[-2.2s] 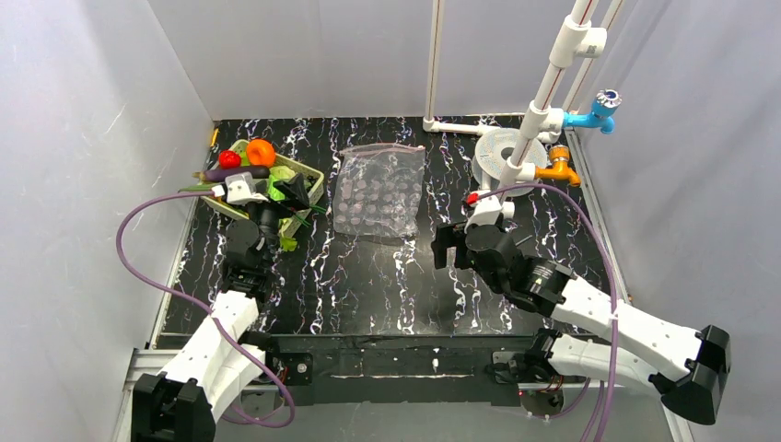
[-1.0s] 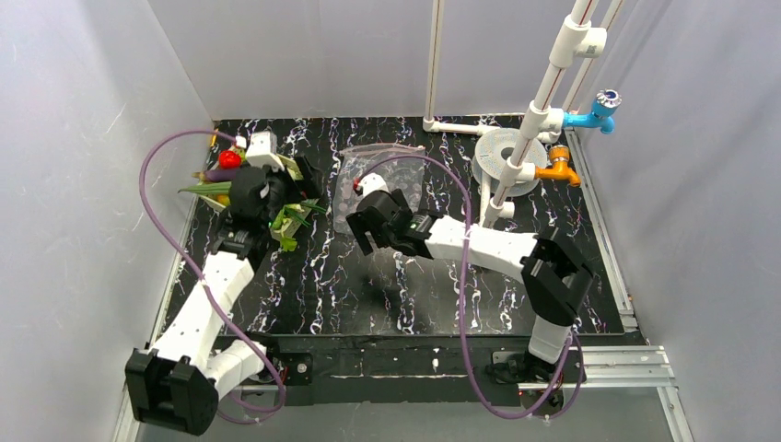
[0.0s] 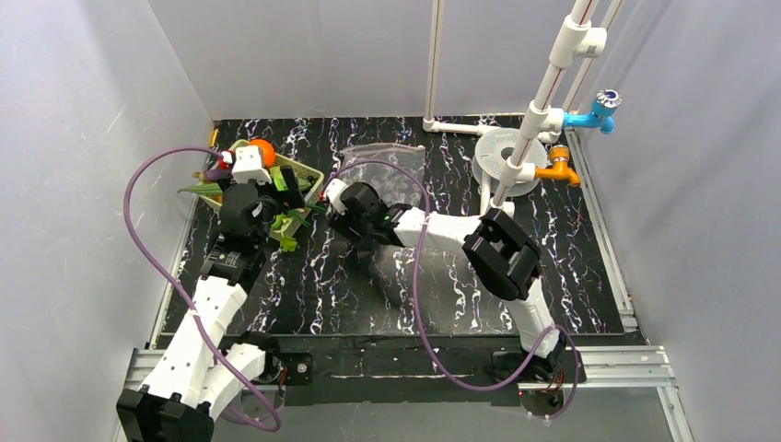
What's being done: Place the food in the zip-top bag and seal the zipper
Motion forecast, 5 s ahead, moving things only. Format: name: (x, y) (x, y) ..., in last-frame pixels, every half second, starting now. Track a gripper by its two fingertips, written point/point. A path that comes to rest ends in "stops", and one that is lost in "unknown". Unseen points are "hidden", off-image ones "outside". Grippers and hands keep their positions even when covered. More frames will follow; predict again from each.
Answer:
clear zip-top bag with pink zipper: (379, 190) (383, 191) (382, 221) (395, 250) (408, 261) stops
robot's left gripper: (254, 182)/(295, 177) (259, 183)/(299, 178) (281, 184)/(318, 183) (307, 187)/(340, 189) (353, 222)/(381, 227) (360, 233)/(387, 237) (345, 266)/(373, 263) (334, 239)/(365, 236) (346, 232)/(376, 227) (345, 239)/(375, 235) (351, 242)/(376, 237)
robot's right gripper: (351, 229)/(366, 207) (362, 223)/(363, 221) (367, 265)/(367, 265) (398, 308)/(399, 306) (412, 308)/(429, 292) (423, 293)/(448, 289) (424, 270)/(449, 266) (406, 255)/(432, 250) (406, 270)/(431, 266) (406, 271)/(431, 267) (408, 280)/(433, 276)

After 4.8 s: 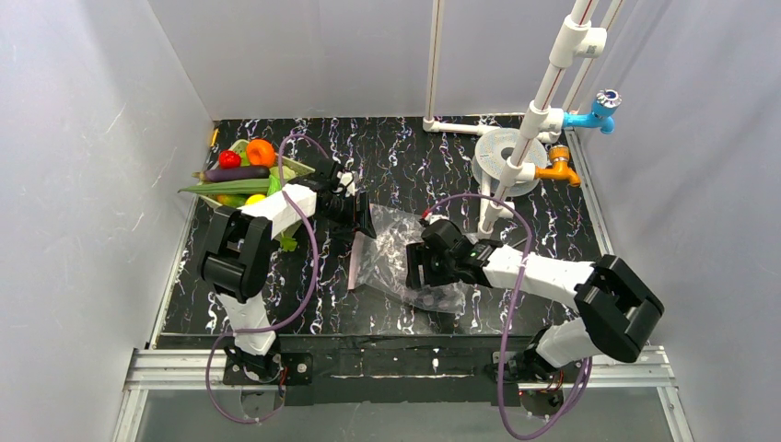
clear zip-top bag with pink zipper: (409, 259) (412, 261) (412, 261) (409, 256) (404, 238) (405, 228) (407, 222) (408, 223) (410, 223) (406, 225) (405, 228)
robot's left gripper: (356, 240)/(375, 236) (368, 237)/(377, 235) (370, 240)/(381, 236) (370, 241)/(372, 240) (366, 223)/(367, 222) (367, 214)/(368, 214) (370, 211)/(371, 211) (366, 209)/(379, 208) (343, 193)/(362, 198) (361, 204)/(369, 206) (367, 205)/(368, 205)
robot's right gripper: (407, 282)/(432, 278) (404, 285)/(428, 281) (400, 282)/(423, 279) (400, 282)/(422, 279) (386, 272)/(410, 264) (353, 240)/(378, 230) (364, 233)/(378, 228) (378, 231)/(378, 231) (390, 226)/(390, 226) (389, 231)/(389, 231) (377, 228)/(398, 223)

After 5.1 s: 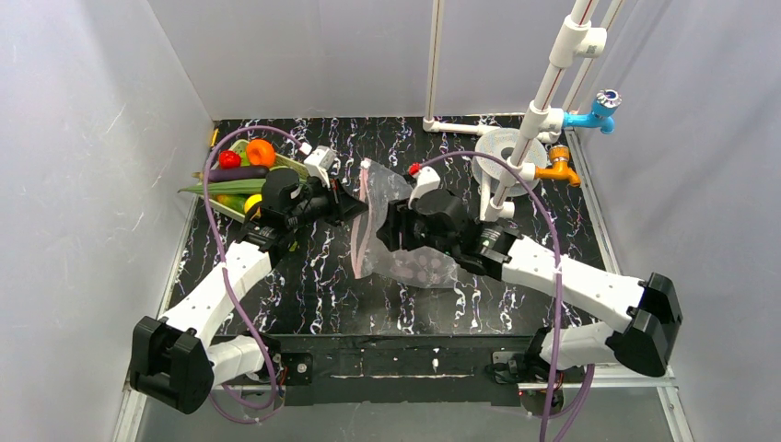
robot's left gripper: (367, 205)/(368, 205) (369, 205)/(370, 205) (369, 204)/(370, 204) (369, 204)/(370, 204) (369, 204)/(370, 204) (369, 203)/(370, 203) (369, 203)/(370, 203) (369, 202)/(370, 203) (368, 203)/(369, 203) (349, 210)/(371, 215) (286, 231)/(325, 230)
robot's right gripper: (378, 231)/(397, 226) (365, 213)/(393, 209) (370, 217)/(381, 214) (366, 220)/(371, 218) (362, 220)/(371, 218) (359, 220)/(370, 218) (364, 217)/(374, 215) (374, 213)/(383, 211) (383, 212)/(383, 212) (397, 215)/(397, 215) (385, 217)/(385, 217)

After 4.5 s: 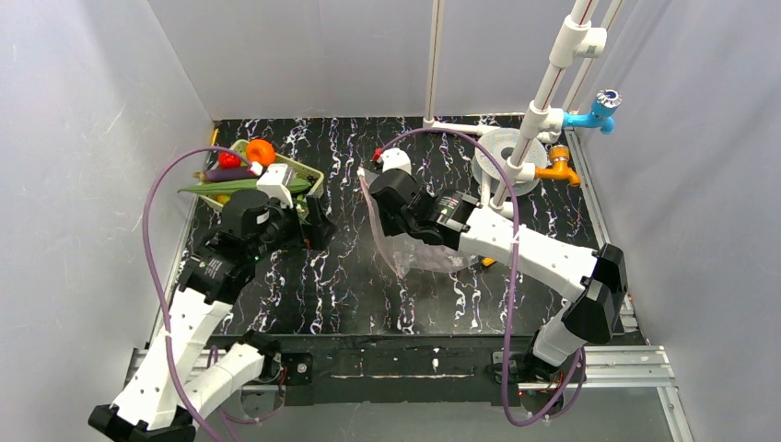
clear zip-top bag with pink zipper: (415, 230) (415, 230) (415, 230) (417, 230) (417, 230) (417, 229) (413, 228) (395, 229) (381, 225) stops
light green bumpy cucumber: hidden hidden (276, 192) hidden hidden (302, 198) (354, 250) (371, 257) (374, 259) (371, 252) (368, 252)
robot's left gripper: (300, 224)/(336, 226) (254, 225)/(293, 217) (261, 199)/(292, 194) (269, 204)/(285, 204) (260, 197)/(277, 196) (314, 209)/(326, 206) (360, 261)/(367, 258) (373, 262)/(380, 254) (377, 261)/(382, 250) (369, 256)/(374, 244) (368, 253)/(372, 231)
robot's right gripper: (387, 217)/(387, 217) (384, 220)/(384, 220) (386, 222)/(386, 222) (391, 224)/(391, 224) (390, 225)/(390, 225) (390, 221)/(390, 221) (388, 217)/(388, 217) (379, 221)/(379, 221) (369, 227)/(369, 227) (361, 226)/(361, 226) (356, 228)/(356, 228)

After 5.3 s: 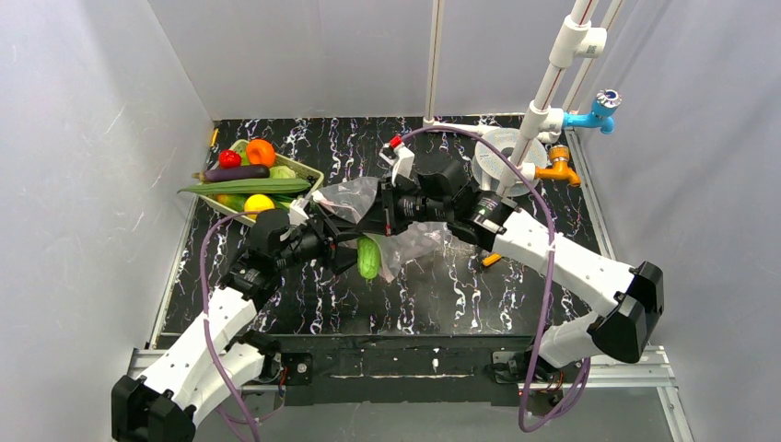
clear zip-top bag with pink zipper: (387, 226) (394, 224) (401, 221) (402, 222) (391, 231) (378, 240) (383, 238) (411, 222) (421, 228) stops
light green bumpy cucumber: (369, 253) (374, 239) (379, 224) (377, 224) (372, 244) (366, 265) (371, 266) (404, 243) (427, 240) stops
robot's left gripper: (367, 251)/(371, 229) (363, 238)/(365, 229) (346, 219)/(355, 208) (349, 227)/(361, 216) (361, 223)/(362, 222) (358, 218)/(359, 217) (355, 225)/(366, 218) (304, 217)/(337, 211) (265, 225)/(299, 208) (234, 196)/(247, 173) (217, 166)/(224, 146)
robot's right gripper: (357, 226)/(357, 226) (355, 224)/(355, 224) (367, 198)/(367, 198) (365, 200)/(365, 200) (368, 200)/(368, 200) (389, 201)/(389, 201) (406, 197)/(406, 197) (420, 190)/(420, 190) (409, 208)/(409, 208) stops

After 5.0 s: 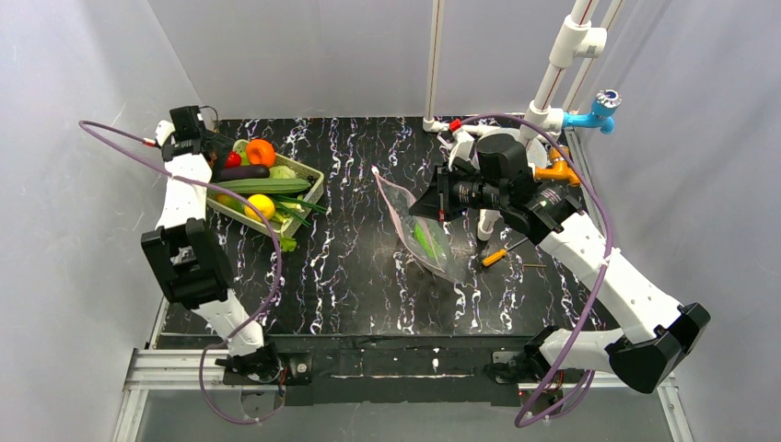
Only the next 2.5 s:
robot's left gripper: (219, 170)/(227, 150) (221, 178)/(226, 162) (223, 181)/(227, 168) (226, 182)/(229, 168) (224, 182)/(227, 168) (218, 170)/(221, 155)

